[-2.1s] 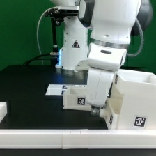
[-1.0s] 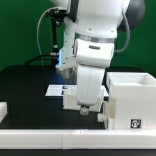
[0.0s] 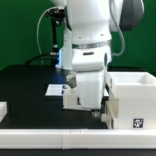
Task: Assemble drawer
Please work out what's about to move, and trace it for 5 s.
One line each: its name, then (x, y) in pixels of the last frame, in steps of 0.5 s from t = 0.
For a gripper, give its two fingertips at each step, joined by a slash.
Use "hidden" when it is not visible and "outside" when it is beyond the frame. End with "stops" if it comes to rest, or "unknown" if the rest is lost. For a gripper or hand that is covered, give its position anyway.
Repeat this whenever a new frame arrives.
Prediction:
gripper: (96, 116)/(99, 105) (93, 117)/(98, 106) (75, 107)/(83, 99) (74, 108)/(83, 99) (61, 87)/(77, 83) (57, 85)/(72, 81) (62, 85)/(83, 83) (65, 85)/(86, 83) (82, 84)/(105, 83) (89, 86)/(111, 85) (91, 96)/(113, 96)

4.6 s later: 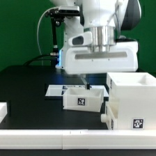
white drawer with knob: (83, 99) (83, 99) (82, 99) (80, 99) (77, 93) (74, 88) (70, 85) (69, 83) (73, 84) (75, 89) (74, 95)
gripper: (90, 88)/(113, 87) (89, 98)/(112, 98) (89, 101)/(104, 101) (96, 101)/(98, 101) (88, 95)/(90, 95) (89, 89)/(91, 89) (79, 87)/(80, 87) (78, 87)/(79, 87) (81, 87)/(82, 87) (77, 90)/(78, 90) (81, 91)/(81, 91)

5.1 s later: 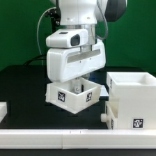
white drawer with knob: (74, 96) (74, 98) (76, 99) (78, 98) (80, 97) (85, 98) (89, 100) (91, 101) (90, 101) (89, 101) (92, 102)
gripper: (80, 91)/(81, 91) (76, 92)/(77, 92) (70, 92)/(70, 91) (64, 89)/(64, 88) (67, 92)/(67, 91) (77, 93)/(77, 93) (82, 94)/(82, 93) (83, 95)/(83, 95) (83, 97)/(83, 96) (82, 99)/(82, 98) (85, 96)/(85, 96)

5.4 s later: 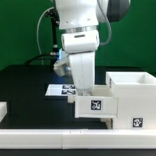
white drawer with knob: (96, 102) (96, 102) (96, 101) (101, 102) (103, 102) (104, 102) (104, 102) (104, 102) (104, 102) (112, 101) (125, 100)
gripper: (87, 99)/(87, 98) (87, 100)/(87, 99) (86, 100)/(86, 99) (89, 100)/(89, 100) (95, 99)/(95, 98) (96, 98)/(96, 98) (96, 97)/(95, 92) (79, 85)/(79, 78) (56, 103)/(58, 93) (83, 104)/(84, 95) (102, 106)/(102, 98)

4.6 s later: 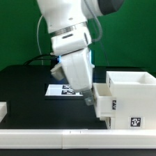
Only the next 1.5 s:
white drawer with knob: (116, 101) (127, 100) stops
gripper: (89, 103)/(89, 95) (103, 108)/(102, 99) (101, 110)/(101, 101) (82, 106)/(85, 98)

